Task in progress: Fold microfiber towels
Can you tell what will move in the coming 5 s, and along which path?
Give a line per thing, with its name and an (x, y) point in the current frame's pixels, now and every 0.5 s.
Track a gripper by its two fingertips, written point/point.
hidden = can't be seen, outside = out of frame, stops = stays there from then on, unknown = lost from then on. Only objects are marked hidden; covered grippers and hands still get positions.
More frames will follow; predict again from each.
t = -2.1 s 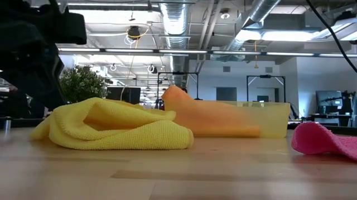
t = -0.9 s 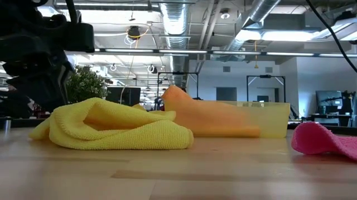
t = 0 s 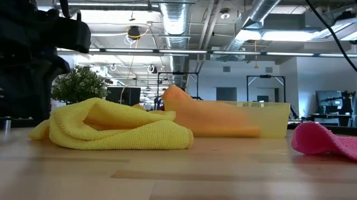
yellow microfiber towel: (114, 126) (113, 126) (106, 127) (105, 127) (105, 127) (105, 127) (106, 127) (109, 125) (111, 124) (112, 125) (112, 127)
robot's left gripper: (44, 120)/(41, 120) (56, 124)/(49, 127) (28, 133)/(15, 134) (27, 120)/(13, 119) (42, 113)/(33, 112) (15, 139)/(2, 144) (4, 149)/(3, 150) (60, 93)/(60, 93) (101, 97)/(101, 97) (112, 100)/(111, 101) (115, 72)/(113, 71)

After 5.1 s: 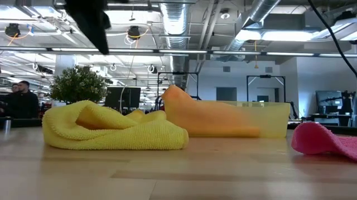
yellow microfiber towel: (112, 128) (112, 128) (112, 128) (113, 128) (118, 121) (125, 111) (132, 100) (162, 80) (192, 68) (197, 93) (200, 98)
robot's left gripper: (107, 57)/(105, 53) (62, 7)/outside outside outside outside outside stops
robot's right gripper: outside outside/(157, 10) (112, 100)/(109, 102) (115, 144)/(114, 139) (118, 155)/(117, 151) (128, 131)/(128, 131) (135, 85)/(135, 85) (166, 43)/(166, 43) (187, 59)/(187, 59) (195, 86)/(195, 86) (196, 85)/(196, 85)

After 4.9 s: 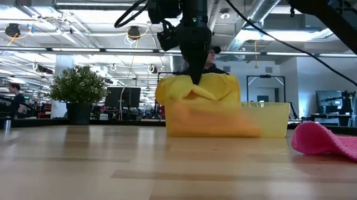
yellow microfiber towel: (200, 97) (200, 99) (201, 100) (205, 103) (205, 104) (206, 106) stops
robot's right gripper: (196, 85)/(196, 85) (203, 76)/(202, 77) (170, 77)/(175, 78) (185, 97)/(187, 97) (192, 80)/(195, 79) (196, 96)/(196, 95) (199, 96)/(200, 97) (211, 15)/(211, 27) outside outside outside

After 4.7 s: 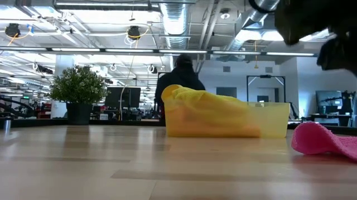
pink microfiber towel: (329, 142) (326, 143) (301, 148) (280, 149) (280, 149) (280, 150) (280, 150) (278, 149) (271, 144) (265, 139) (250, 133)
robot's left gripper: outside outside outside outside (151, 68)/(146, 63) (196, 130)/(197, 132) (196, 142)/(199, 145) (193, 144)/(193, 144) (188, 81)/(188, 81) (168, 52)/(168, 52) (157, 24)/(157, 24)
robot's right gripper: outside outside (322, 150)/(302, 156) (231, 72)/(226, 99) outside outside outside outside outside/(335, 25) (216, 37)/(233, 78) (167, 71)/(199, 95)

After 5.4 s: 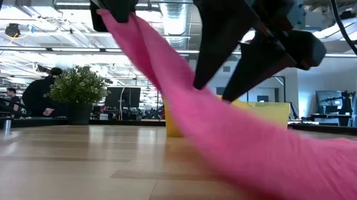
pink microfiber towel: (234, 131) (233, 139) (233, 140) (233, 140) (233, 139) (233, 136) (232, 128) (219, 105) (211, 99) (204, 98) (208, 86)
robot's left gripper: (123, 22)/(123, 22) (117, 28)/(117, 28) (115, 29)/(115, 29) (115, 29)/(115, 29) (115, 29)/(115, 29) (114, 29)/(114, 29) (114, 28)/(114, 28) outside outside (95, 2)/(95, 2) (81, 6)/(81, 6)
robot's right gripper: (196, 85)/(226, 101) outside/(326, 89) outside outside outside outside outside outside outside (331, 148)/(330, 148) (308, 39)/(308, 39)

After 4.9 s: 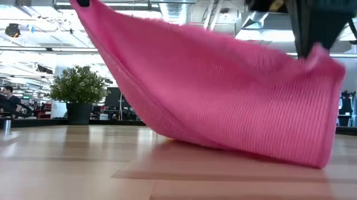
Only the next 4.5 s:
pink microfiber towel: (216, 89) (176, 73) (158, 72) (144, 75) (131, 78) (143, 92) (142, 110) (138, 124) (140, 137) (142, 149)
robot's left gripper: (86, 7)/(86, 7) outside outside outside outside outside outside outside outside outside
robot's right gripper: (318, 60)/(318, 60) outside outside outside outside outside (251, 67)/(251, 67) (218, 77)/(218, 78) (210, 79)/(213, 84) (228, 13)/(229, 43)

